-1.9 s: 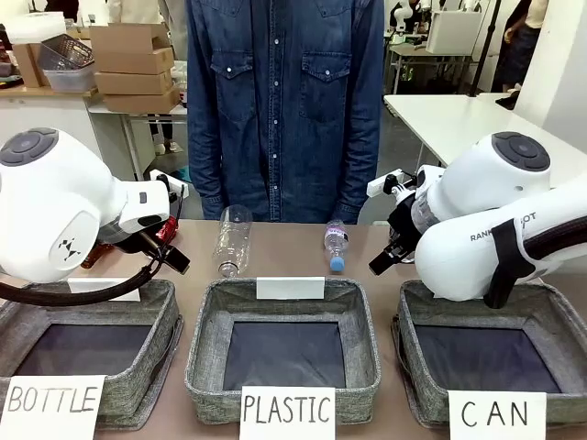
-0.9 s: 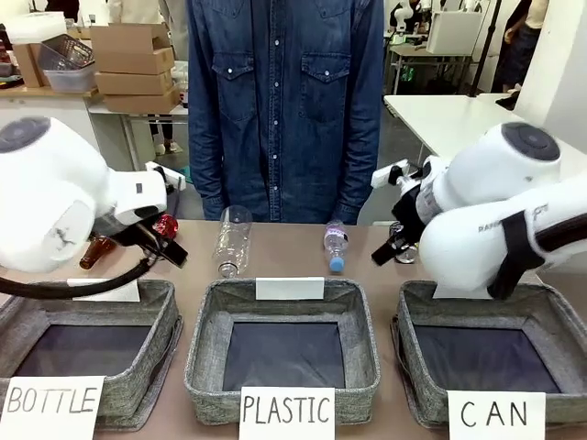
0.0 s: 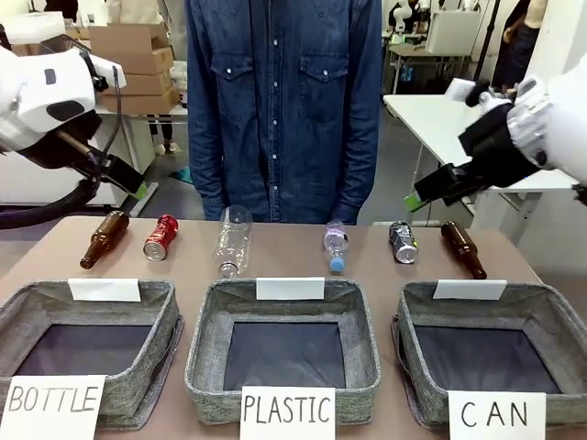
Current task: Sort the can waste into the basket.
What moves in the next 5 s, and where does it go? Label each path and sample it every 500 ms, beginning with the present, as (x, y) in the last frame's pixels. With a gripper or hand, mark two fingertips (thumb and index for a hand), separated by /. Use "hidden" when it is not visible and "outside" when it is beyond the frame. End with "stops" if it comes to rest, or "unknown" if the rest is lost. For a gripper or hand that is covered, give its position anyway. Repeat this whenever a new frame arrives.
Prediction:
brown glass bottle: (463, 248) (463, 248) (463, 248) (463, 248) (463, 248) (417, 206) (289, 100) (271, 80) (280, 79) (241, 104) (135, 218)
hand on the left: outside outside outside outside outside outside outside (256, 189)/(249, 205) (268, 117)/(278, 148) (247, 92)/(257, 134) (161, 213)/(137, 246)
hand on the right: outside outside outside outside (445, 253)/(480, 250) (399, 203)/(437, 204) (294, 94)/(284, 119) (284, 70)/(251, 91) (298, 72)/(264, 100) (304, 125)/(289, 152) (316, 208)/(324, 220)
robot's left gripper: (137, 193)/(95, 174) (91, 180)/(73, 203) (64, 124)/(68, 168) (64, 124)/(68, 168) (61, 114)/(68, 161) (65, 129)/(67, 173) (63, 126)/(65, 171) (63, 127)/(66, 171) (64, 127)/(66, 171) (64, 127)/(66, 171) outside
robot's right gripper: (443, 201)/(409, 203) (469, 184)/(468, 139) (520, 166)/(532, 109) (506, 162)/(520, 103) (498, 181)/(494, 130) (567, 198)/(567, 144) (557, 205)/(555, 153) (504, 208)/(482, 169) (446, 225)/(410, 211) (442, 236)/(406, 226) (425, 247)/(391, 241)

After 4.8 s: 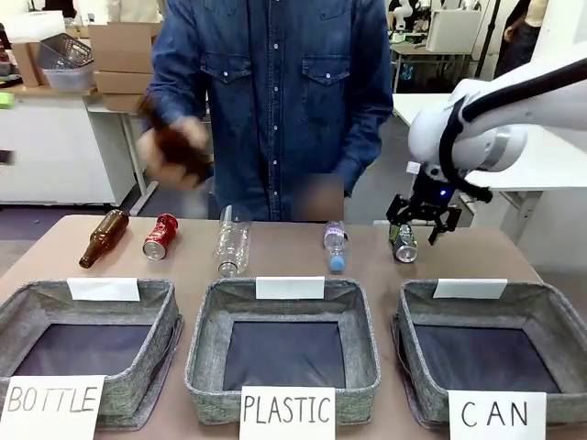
brown glass bottle: (176, 143) (74, 331) (81, 347) (63, 351) stops
black can: (403, 242) (403, 242) (403, 242) (404, 243) (442, 222) (481, 201) (527, 258) (535, 293) (502, 347) (516, 363) (517, 364)
large clear plastic bottle: (233, 241) (233, 241) (233, 241) (233, 241) (233, 241) (233, 241) (233, 241) (233, 241) (232, 242) (261, 148) (265, 108)
hand on the left: (202, 137)/(193, 178) (101, 325)/(53, 348) (130, 306)/(77, 337) (229, 204)/(221, 214) outside outside outside (240, 184)/(235, 191) (254, 228)/(218, 241) (240, 117)/(257, 174) (231, 100)/(286, 132)
hand on the right: (302, 202)/(310, 218) (338, 218)/(345, 224) (334, 218)/(342, 225) (329, 224)/(337, 229) (327, 222)/(334, 228) (326, 220)/(332, 226) (325, 223)/(332, 228) outside outside outside outside
robot's left gripper: (9, 106)/(14, 156) outside outside stops
robot's right gripper: (431, 244)/(395, 237) (418, 249)/(384, 243) (406, 249)/(391, 247) (409, 250)/(395, 249) (413, 242)/(399, 241) (480, 213)/(467, 213) (530, 281)/(533, 290) (526, 300)/(532, 312) (521, 292)/(530, 311) (519, 283)/(532, 309) (497, 233)/(519, 217)

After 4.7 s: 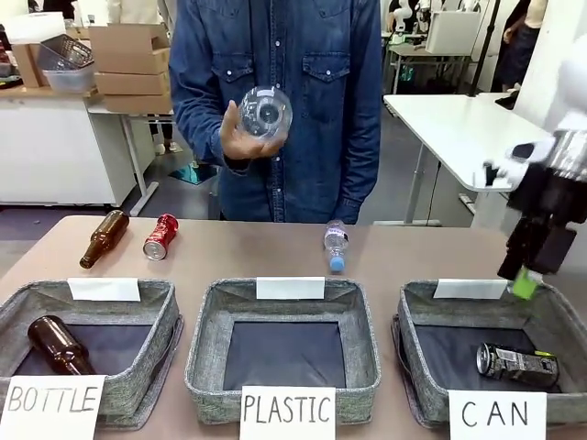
large clear plastic bottle: (265, 114) (265, 105) (292, 223) (286, 334) (281, 351) stops
small water bottle with blue cap: (336, 245) (336, 245) (336, 245) (336, 245) (336, 245) (336, 245) (336, 245) (336, 245) (336, 245) (332, 241) (325, 236)
hand on the left: (232, 102)/(283, 137) (231, 98)/(287, 129) (285, 188)/(279, 240) (303, 316)/(289, 341) (276, 271)/(262, 290) (249, 219)/(239, 228) outside outside outside outside outside
hand on the right: outside outside outside (343, 221)/(350, 227) (341, 222)/(348, 228) outside outside (313, 223)/(321, 227) (311, 222)/(322, 225) (311, 224)/(327, 230) (312, 228)/(335, 242)
robot's left gripper: outside outside outside outside outside (40, 151)/(18, 180) (107, 199)/(71, 201) (129, 206)/(93, 206) (164, 226)/(131, 226) (170, 242)/(138, 242) (164, 242)/(149, 243)
robot's right gripper: (506, 277)/(518, 292) (498, 204)/(529, 169) (491, 177)/(524, 128) (493, 181)/(525, 133) stops

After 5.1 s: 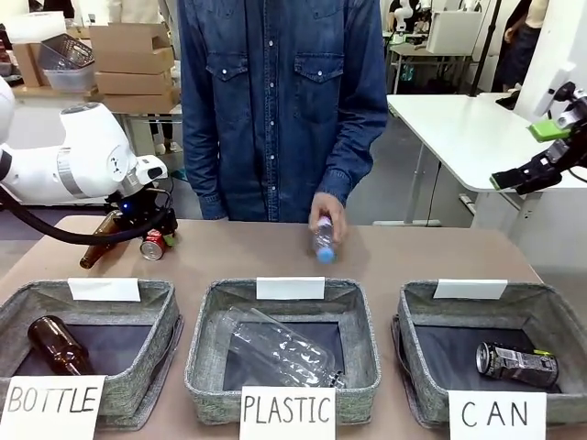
red can: (158, 236) (156, 236) (135, 213) (11, 216) (0, 239) (25, 242) (163, 268) (356, 284) (488, 291) (494, 304) (484, 362)
small water bottle with blue cap: (324, 235) (277, 110) (276, 97) (299, 195) (334, 333) (336, 351) stops
hand on the left: outside outside outside outside outside outside outside outside outside (174, 198)/(152, 200) (132, 232)/(102, 233)
hand on the right: (313, 229)/(337, 244) (288, 97)/(252, 117) (293, 90)/(251, 96) (309, 172)/(279, 200) (311, 313)/(347, 331) (303, 291)/(327, 310) (305, 188)/(306, 202) outside outside outside outside
robot's left gripper: (166, 242)/(147, 242) (162, 243)/(150, 243) (142, 220)/(130, 220) (7, 238)/(3, 233) outside outside (152, 291)/(160, 274) (369, 311)/(370, 289) (493, 306)/(488, 288) (490, 336)/(479, 294) (490, 328)/(479, 288)
robot's right gripper: (494, 181)/(527, 134) (494, 181)/(527, 134) (494, 181)/(527, 134) (494, 181)/(527, 134) (494, 181)/(527, 134) (494, 182)/(527, 134) outside outside outside stops

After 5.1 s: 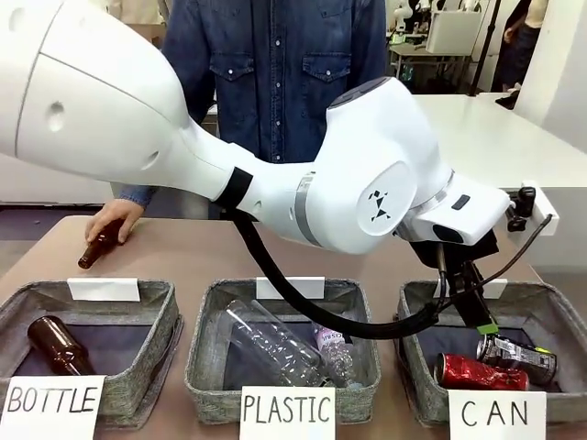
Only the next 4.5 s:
brown glass bottle: (105, 239) (199, 187) (256, 123) (245, 130) (209, 162) (113, 307) (113, 339) (108, 341) (102, 344) (102, 344)
hand on the left: (121, 240)/(90, 241) (211, 179)/(195, 197) (249, 107)/(286, 126) outside (205, 150)/(224, 170) (135, 299)/(97, 316) (135, 317)/(110, 335) (152, 263)/(135, 274) (222, 220)/(213, 228) outside
hand on the right: outside outside outside outside outside (332, 222)/(340, 229) (333, 220)/(341, 227) (329, 221)/(337, 228) (320, 223)/(328, 229) (318, 222)/(327, 229)
robot's left gripper: (490, 328)/(478, 284) (489, 329)/(476, 281) (476, 294)/(451, 255) (315, 233)/(284, 203) (55, 194)/(27, 213) outside (5, 166)/outside stops
robot's right gripper: outside outside outside outside (576, 194)/(573, 151) (543, 165)/(552, 107) stops

